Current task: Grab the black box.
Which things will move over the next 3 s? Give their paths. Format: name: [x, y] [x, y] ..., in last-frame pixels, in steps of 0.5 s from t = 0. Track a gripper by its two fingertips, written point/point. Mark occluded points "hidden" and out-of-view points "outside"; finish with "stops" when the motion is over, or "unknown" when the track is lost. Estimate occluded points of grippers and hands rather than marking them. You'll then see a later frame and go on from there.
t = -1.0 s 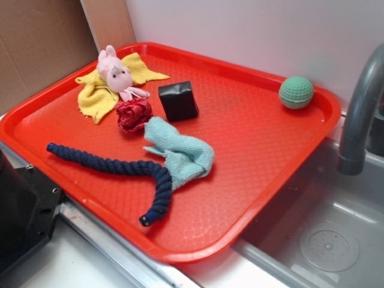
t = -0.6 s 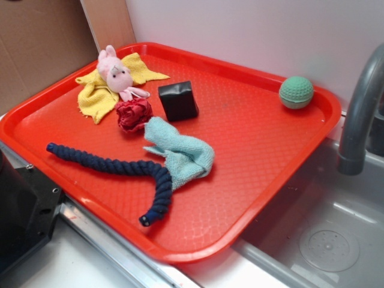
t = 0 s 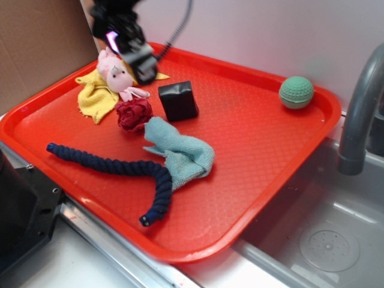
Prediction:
black box: [178, 101] [180, 100] [188, 98] [188, 98] [188, 98] [187, 98] [176, 96]
black robot gripper: [148, 82]/[120, 55] [177, 121]/[154, 93] [183, 127]/[162, 101] [160, 109]/[144, 84] [138, 62]/[147, 35] [165, 110]/[177, 80] [161, 127]/[171, 97]

